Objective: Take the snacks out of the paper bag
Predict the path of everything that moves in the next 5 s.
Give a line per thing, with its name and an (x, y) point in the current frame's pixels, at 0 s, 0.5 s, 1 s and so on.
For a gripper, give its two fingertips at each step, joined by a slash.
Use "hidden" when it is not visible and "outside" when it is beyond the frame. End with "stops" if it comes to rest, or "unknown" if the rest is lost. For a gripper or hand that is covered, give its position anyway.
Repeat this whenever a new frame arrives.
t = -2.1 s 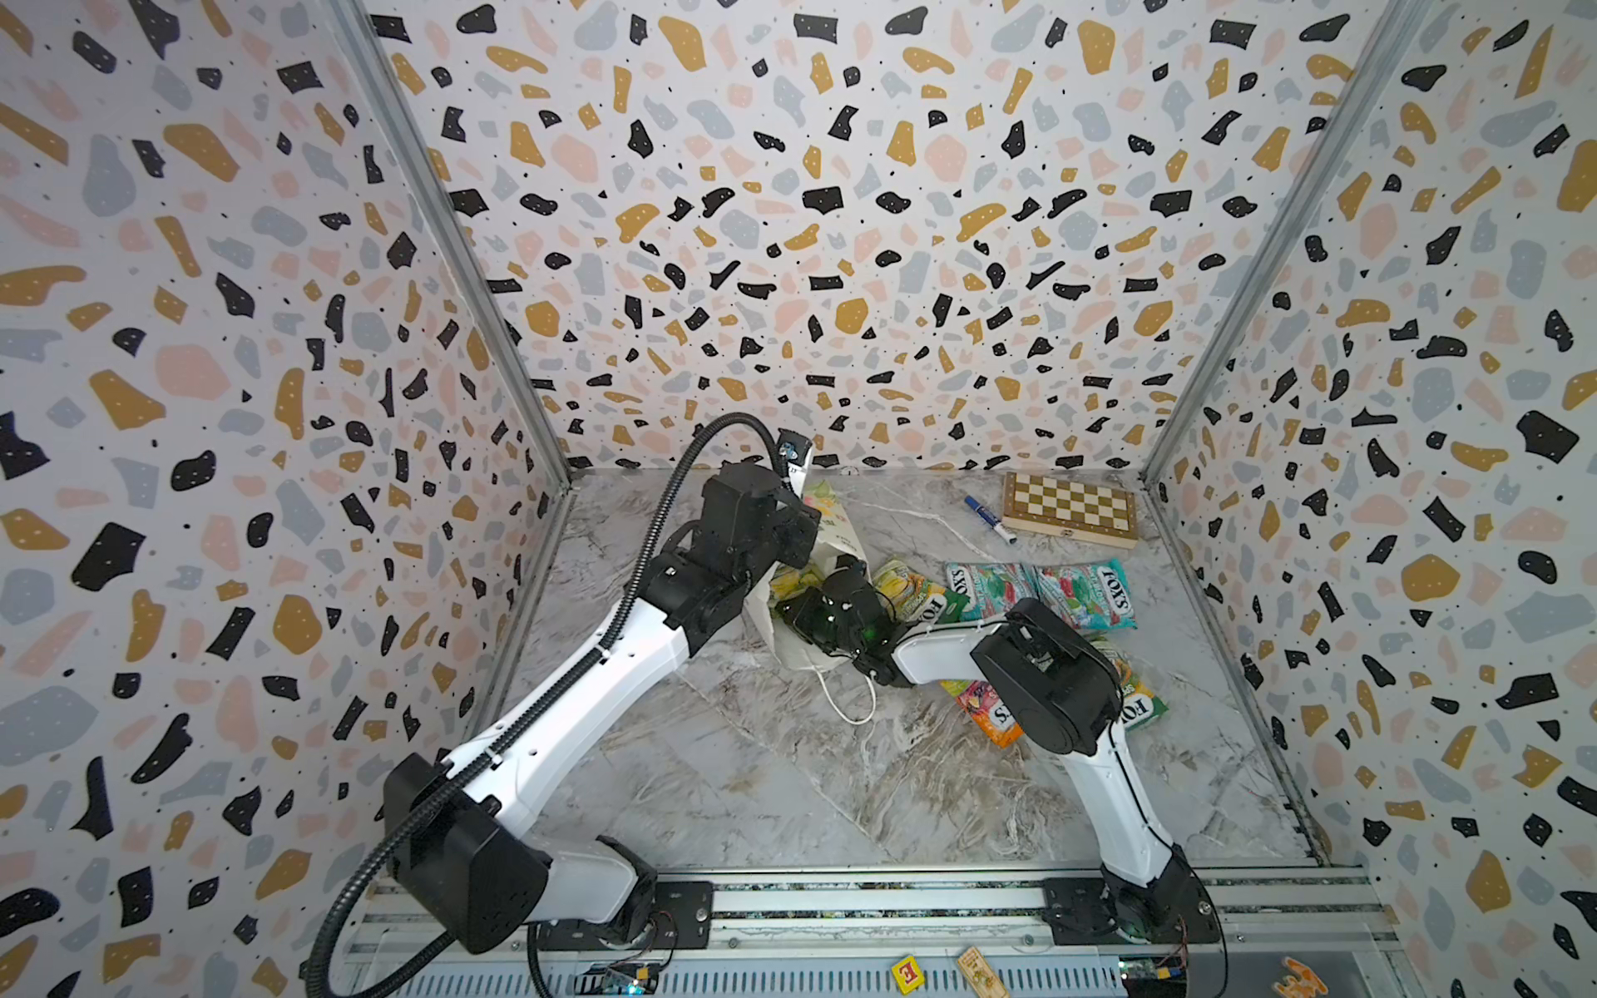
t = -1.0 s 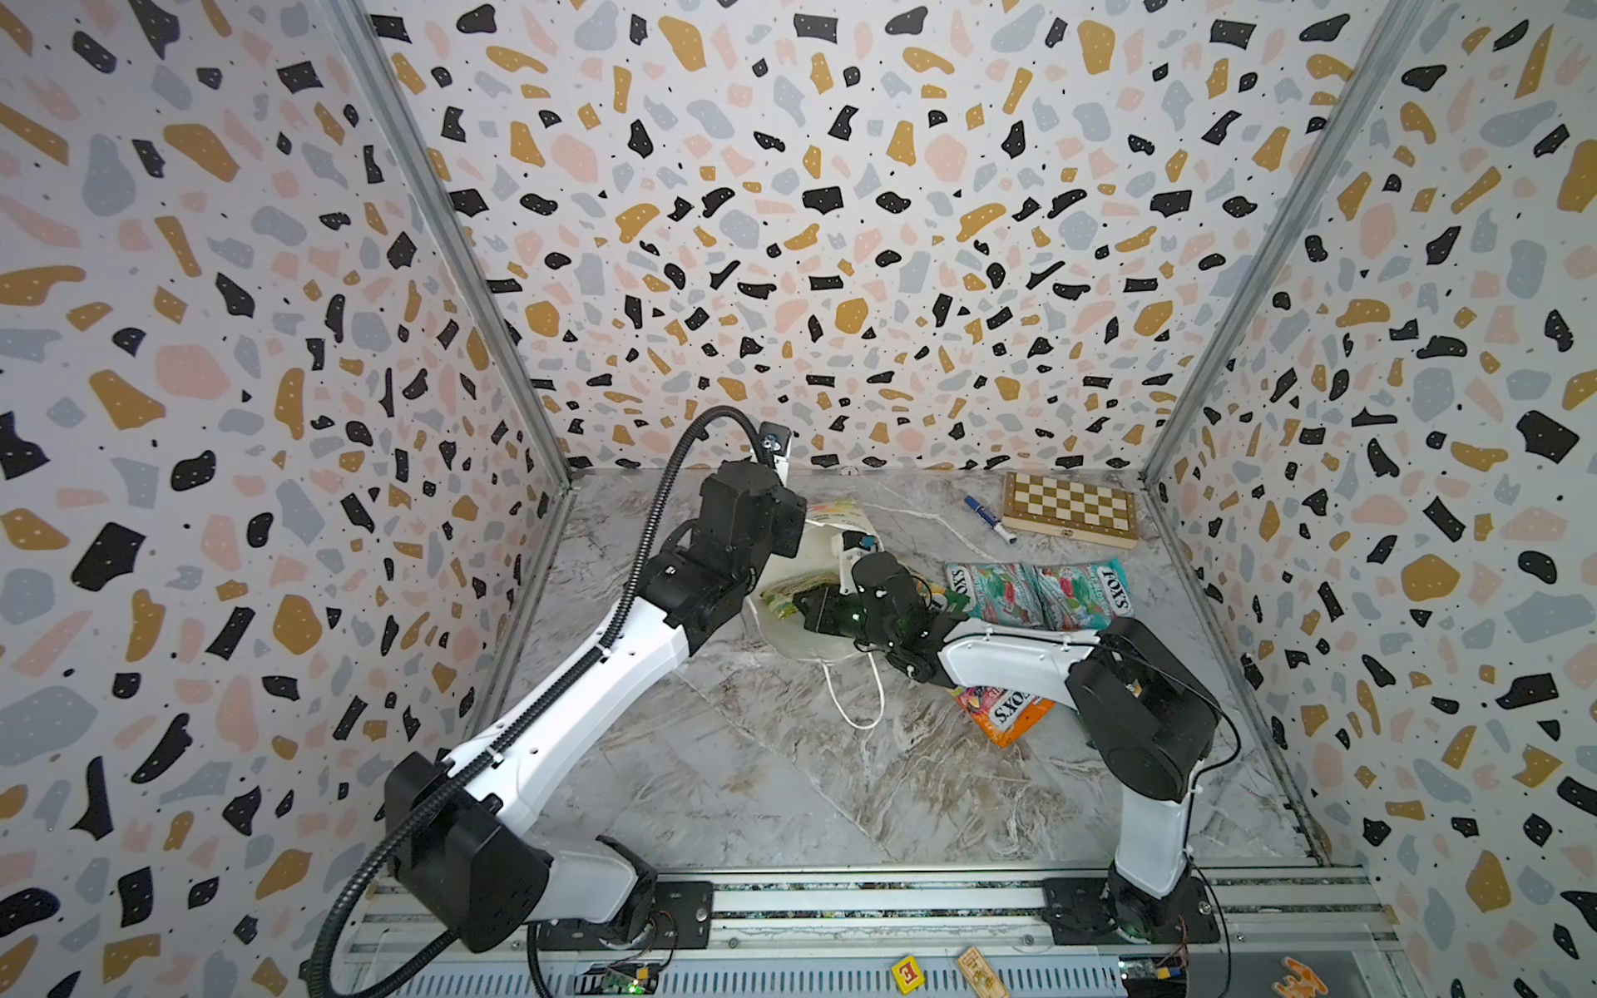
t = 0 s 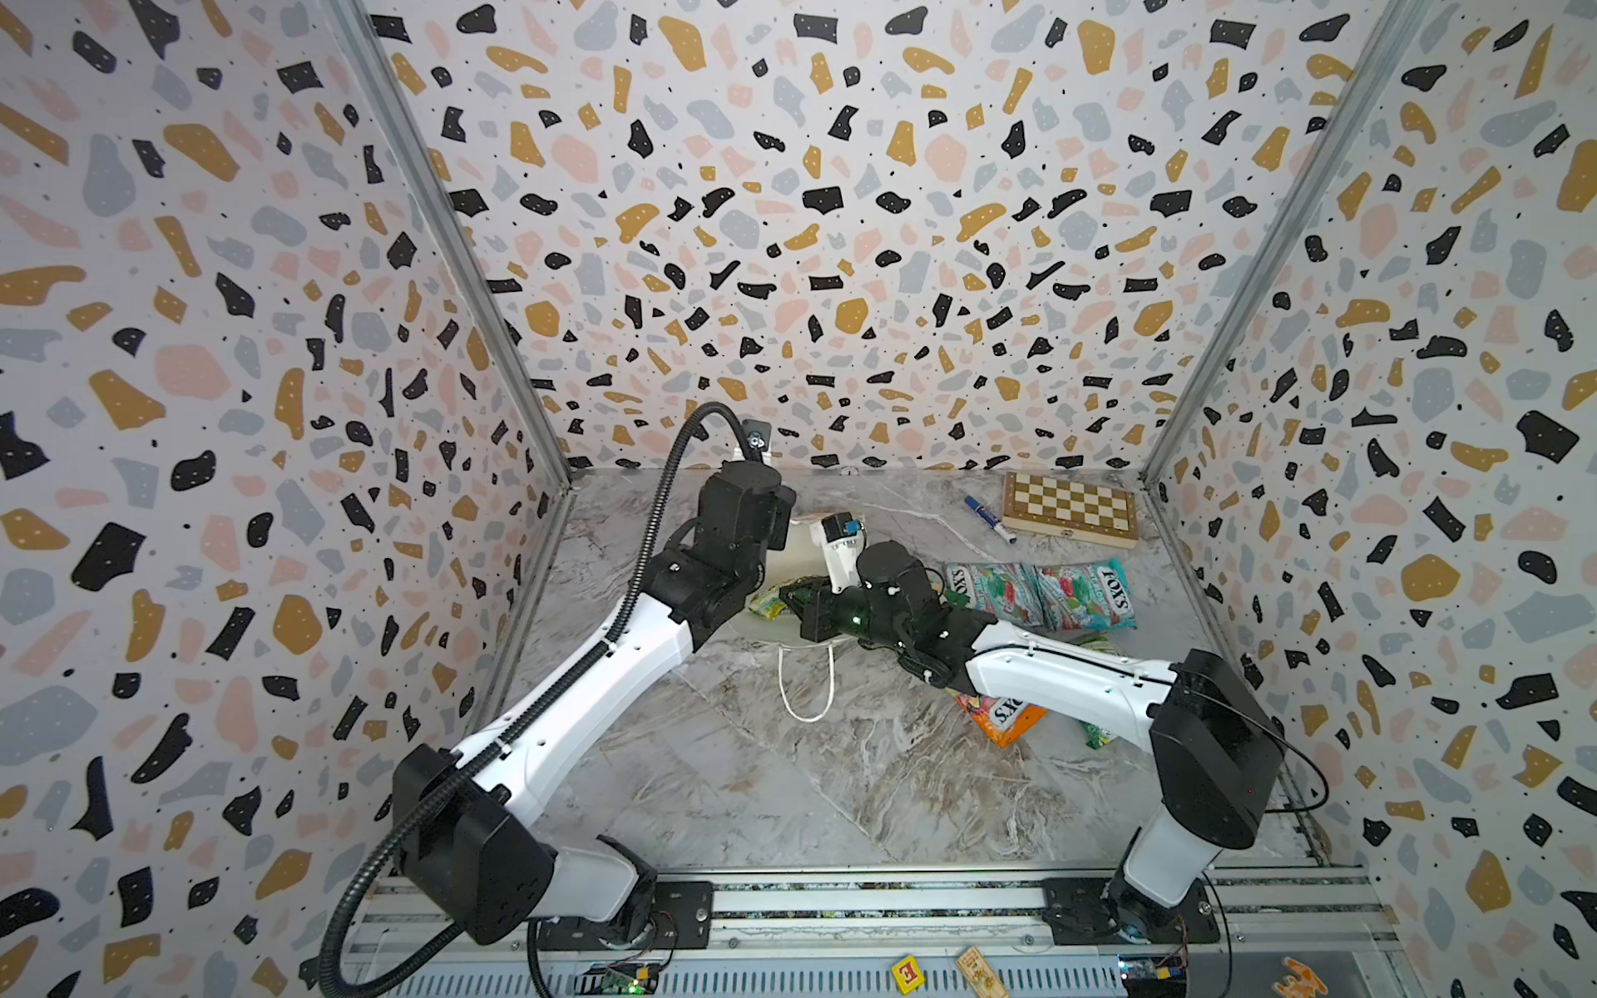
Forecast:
green and yellow Fox's candy packet: (781, 604) (803, 588) (845, 566) (881, 557) (893, 598) (906, 638) (901, 682) (899, 706) (902, 716) stops
robot's left gripper: (749, 483)/(749, 483) (741, 482)/(742, 482) (739, 482)/(741, 482) (739, 482)/(741, 482) (740, 482)/(741, 482) (739, 483)/(740, 483) (738, 483)/(739, 483) (739, 483)/(740, 483) (737, 480)/(738, 481) (742, 480)/(743, 480) (747, 451)/(748, 451)
robot's right gripper: (779, 593)/(780, 593) (782, 577)/(783, 577) (808, 556)/(808, 555) (922, 515)/(923, 514) (976, 578)/(977, 577) (916, 637)/(917, 637) (896, 690)/(896, 689) (913, 731)/(924, 725) (938, 729)/(968, 720) (961, 723)/(998, 719) (967, 720)/(1005, 716)

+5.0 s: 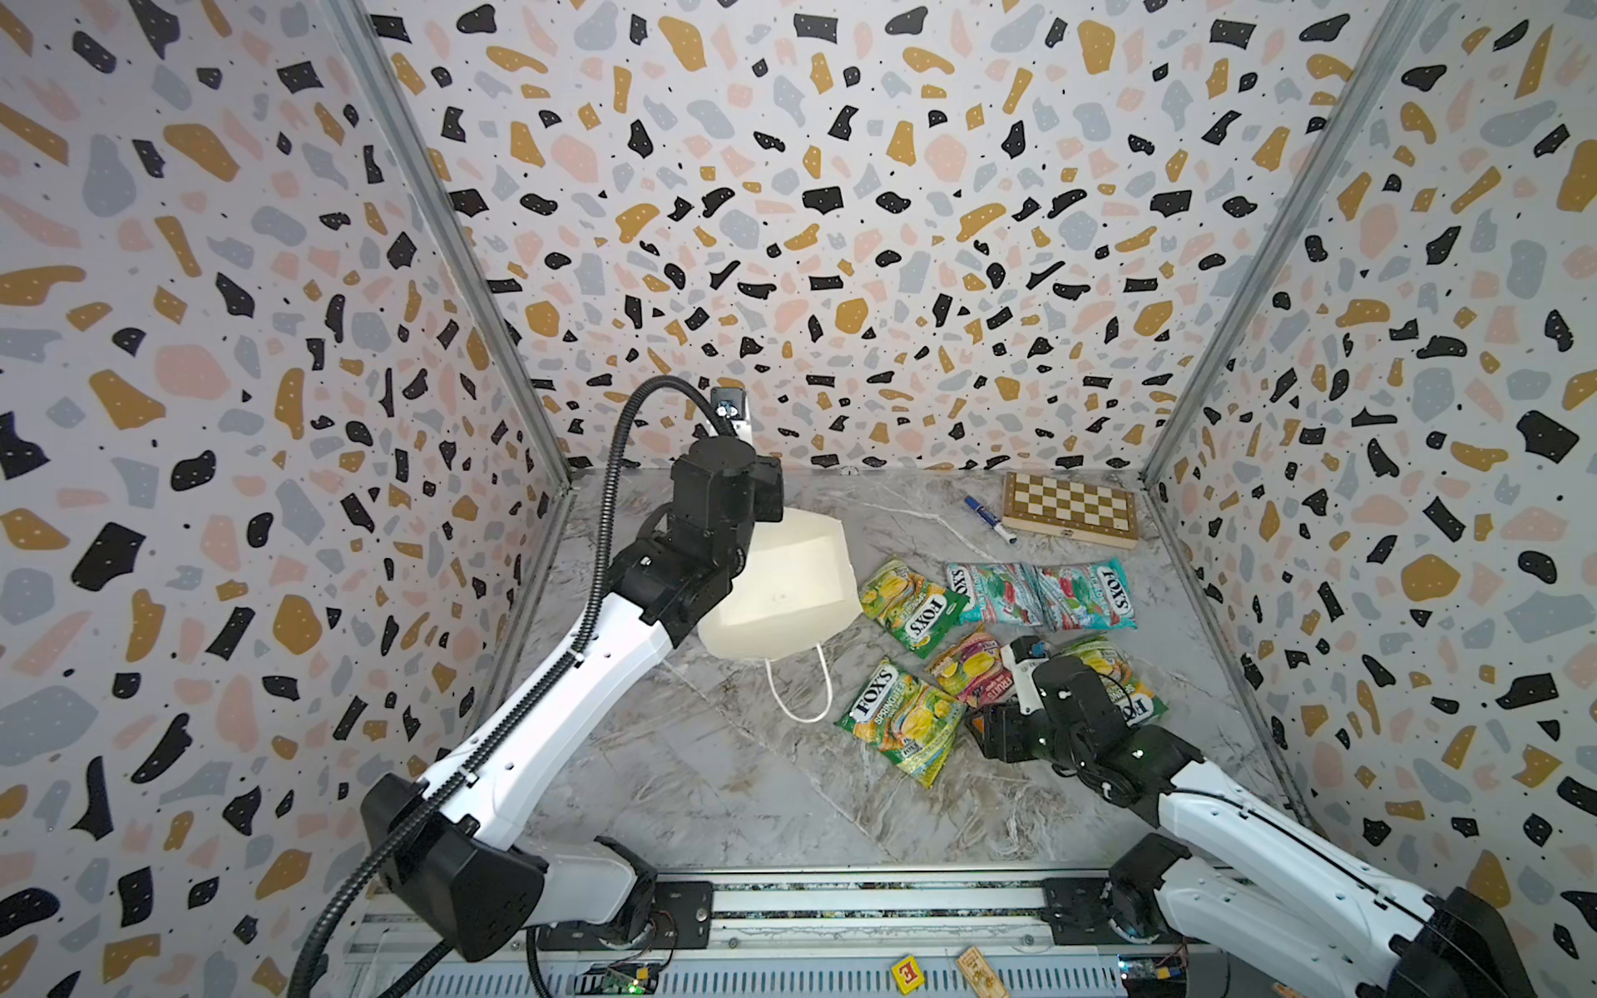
printed paper bag: (771, 589) (748, 579) (768, 541) (819, 526) (828, 522) (821, 509) (806, 495) stops
robot's left gripper: (747, 451)/(748, 451) (733, 423)/(734, 422) (783, 412)/(784, 412) (827, 401)/(828, 401) (811, 409)/(812, 409) (793, 388)/(800, 382) (751, 388)/(795, 367) (636, 402)/(705, 384) (574, 567)/(641, 535) (574, 633)/(640, 606) (592, 623)/(658, 607)
robot's right gripper: (967, 720)/(1005, 716) (968, 710)/(1007, 707) (968, 704)/(1007, 701) (968, 701)/(1007, 698) (959, 690)/(996, 687) (939, 654)/(973, 652) (950, 648)/(984, 648) (1015, 611)/(1061, 618) (1086, 594)/(1138, 610) (1103, 605)/(1157, 622) (1097, 604)/(1151, 620)

